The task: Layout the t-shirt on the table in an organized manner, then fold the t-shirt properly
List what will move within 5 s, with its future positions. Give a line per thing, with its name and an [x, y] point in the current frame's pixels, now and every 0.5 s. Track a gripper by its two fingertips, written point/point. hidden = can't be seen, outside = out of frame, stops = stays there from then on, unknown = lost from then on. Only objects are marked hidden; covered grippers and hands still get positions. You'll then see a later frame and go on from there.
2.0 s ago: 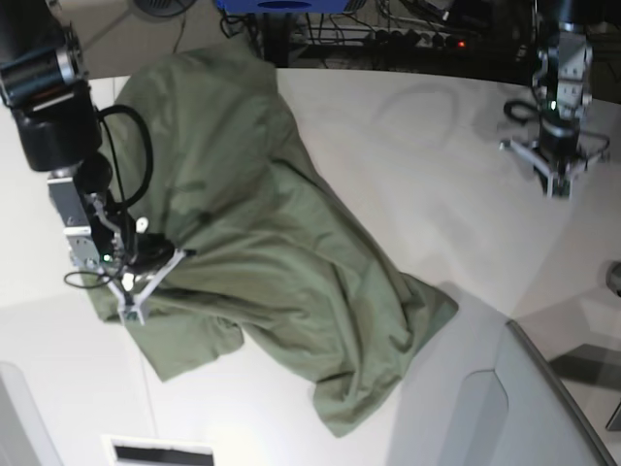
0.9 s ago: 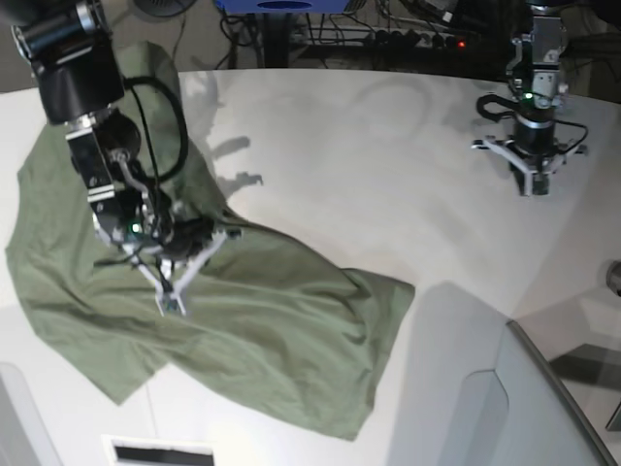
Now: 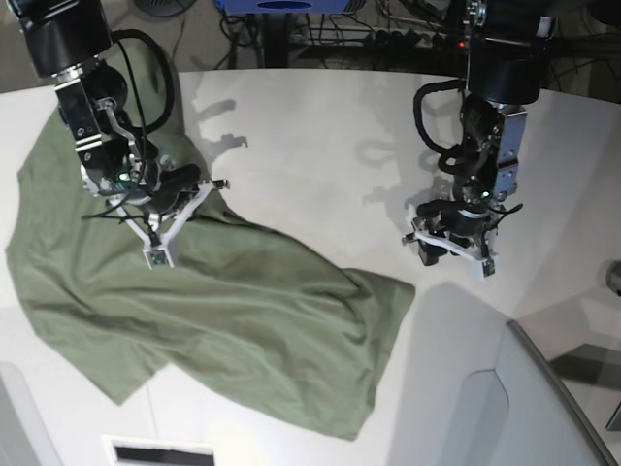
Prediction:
green t-shirt: [188, 283] [188, 283] [197, 280] [205, 276] [213, 272] [207, 267] [201, 262] [197, 258] [197, 258] [203, 255] [232, 241]
robot's left gripper: [450, 252]/[426, 260] [441, 272]/[416, 283] [428, 283]/[386, 305] [396, 286]/[395, 287] [447, 295]/[445, 295] [400, 339]/[399, 339] [342, 389]/[341, 390] [341, 377]/[301, 368] [374, 344]/[335, 340] [351, 308]/[351, 308] [377, 264]/[376, 264]

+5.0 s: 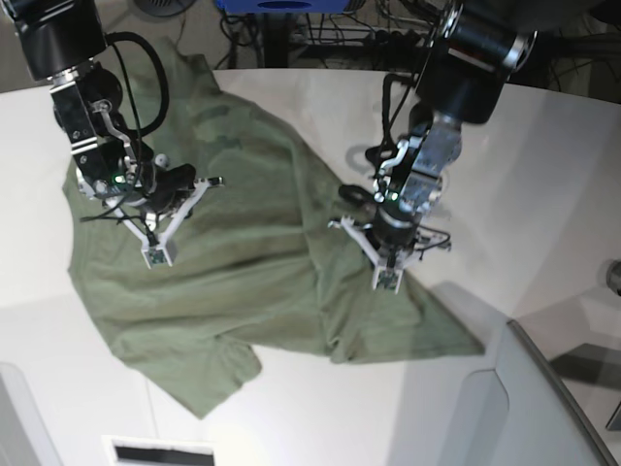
green t-shirt: [232, 241] [234, 239] [236, 238] [239, 236] [239, 236] [260, 228] [294, 214] [321, 203] [315, 203] [309, 203] [305, 203]
robot's left gripper: [377, 264]/[376, 264] [478, 291]/[454, 296] [462, 281]/[431, 288] [437, 296]/[406, 302] [418, 293]/[417, 293] [454, 309]/[453, 309] [544, 147]/[543, 147] [590, 118]/[589, 118] outside/[597, 171] [504, 273]/[504, 273] [488, 240]/[488, 240]
robot's right gripper: [194, 213]/[194, 213] [194, 214]/[194, 214] [219, 200]/[219, 200] [218, 200]/[218, 200] [216, 204]/[215, 204] [214, 211]/[214, 211] [205, 234]/[205, 235] [194, 236]/[193, 236] [169, 243]/[169, 243] [161, 283]/[160, 283] [151, 272]/[151, 272]

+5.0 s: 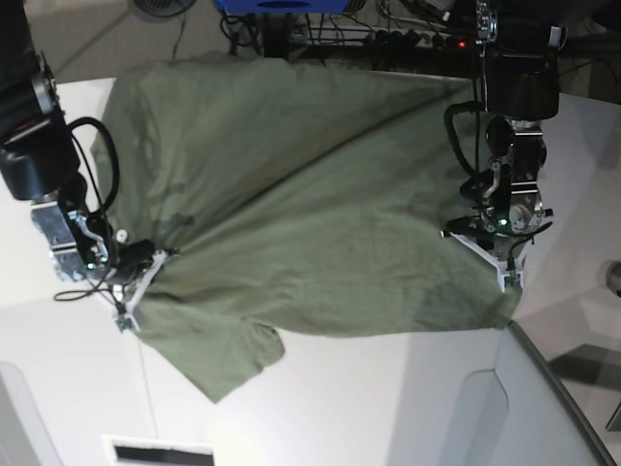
green t-shirt: [305, 203] [256, 211] [244, 213] [243, 214] [243, 215] [242, 217] [240, 219] [239, 221] [235, 228] [230, 242] [227, 252]
robot's left gripper: [488, 240]/[488, 240] [486, 276]/[486, 276] [440, 286]/[440, 286] [427, 302]/[427, 302] [437, 307]/[437, 307] [423, 346]/[422, 346] [413, 262]/[413, 262] [423, 195]/[423, 195] [438, 226]/[437, 226] [433, 268]/[433, 268] [428, 298]/[428, 298]
robot's right gripper: [151, 272]/[151, 272] [83, 278]/[83, 278] [68, 270]/[68, 270] [68, 270]/[68, 270] [71, 271]/[71, 271] [90, 303]/[89, 303] [66, 244]/[66, 244] [78, 173]/[78, 173] [58, 178]/[58, 178] [58, 212]/[58, 212] [55, 234]/[55, 234]

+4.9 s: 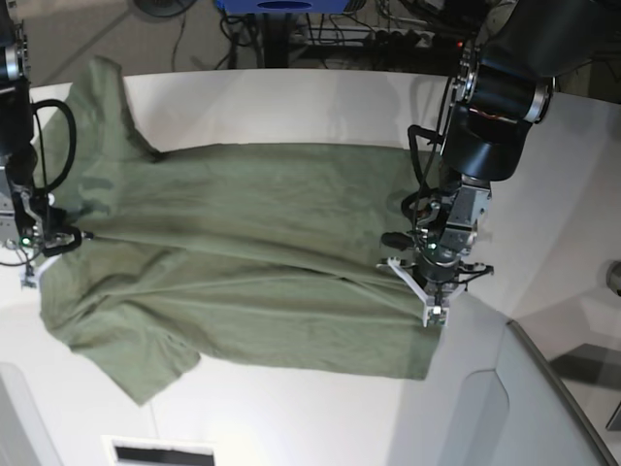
robot's left gripper: [431, 292]/[431, 292] [454, 309]/[454, 309] [507, 195]/[495, 196] [527, 146]/[498, 151] [527, 148]/[498, 153] [527, 146]/[498, 151] [527, 146]/[498, 151] [473, 146]/[443, 148] [481, 152]/[454, 162] [473, 167]/[447, 177] [455, 172]/[432, 179]
robot's right gripper: [58, 232]/[58, 232] [39, 257]/[39, 257] [39, 199]/[18, 188] [37, 129]/[22, 112] [70, 119]/[56, 105] [73, 121]/[58, 107] [91, 126]/[83, 120] [86, 123]/[86, 123] stops

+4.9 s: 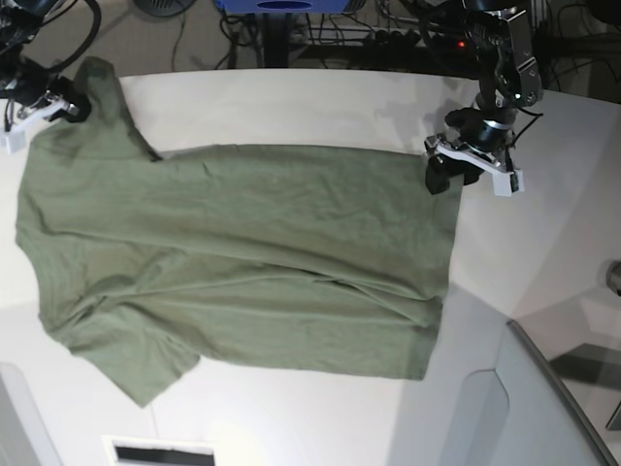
green t-shirt: [224, 252] [224, 250] [227, 243] [230, 236] [233, 233] [233, 247] [233, 254] stops
robot's left gripper: [457, 172]/[431, 180] [443, 166]/[442, 166] [456, 139]/[454, 139] [459, 119]/[457, 119] [455, 133]/[453, 133] [443, 174]/[442, 174] [434, 188]/[432, 188] [443, 192]/[441, 192] [500, 198]/[465, 206] [547, 155]/[508, 168] [507, 122]/[507, 122]
robot's right gripper: [86, 123]/[86, 122] [71, 131]/[70, 131] [53, 131]/[53, 131] [47, 114]/[46, 114] [34, 150]/[33, 150] [65, 206]/[64, 205] [70, 219]/[69, 218] [63, 222]/[63, 222] [40, 247]/[30, 241] [57, 175]/[50, 170] [55, 156]/[50, 147]

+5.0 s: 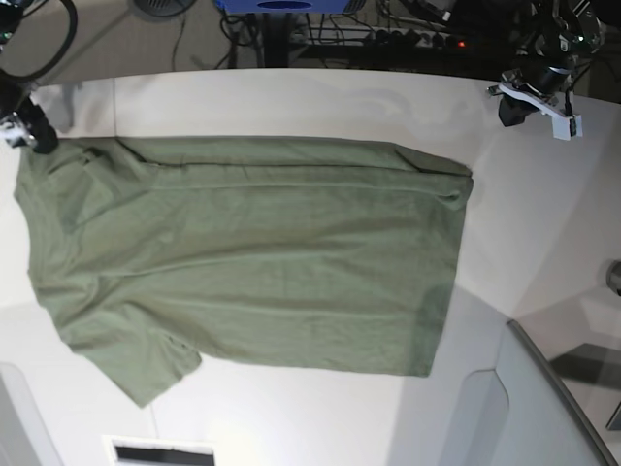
robot's left gripper: [507, 122]/[507, 122] [504, 118]/[499, 120] [511, 117]/[491, 123] [484, 137]/[464, 144] [480, 141]/[479, 141] [461, 185]/[460, 185] [466, 194]/[466, 195] [486, 167]/[486, 167] [463, 192]/[463, 192] [438, 214]/[438, 214] [420, 271]/[420, 271]
robot's right gripper: [55, 156]/[50, 147] [45, 153]/[44, 137] [38, 165]/[39, 147] [49, 156]/[49, 155] [50, 155]/[50, 146] stops

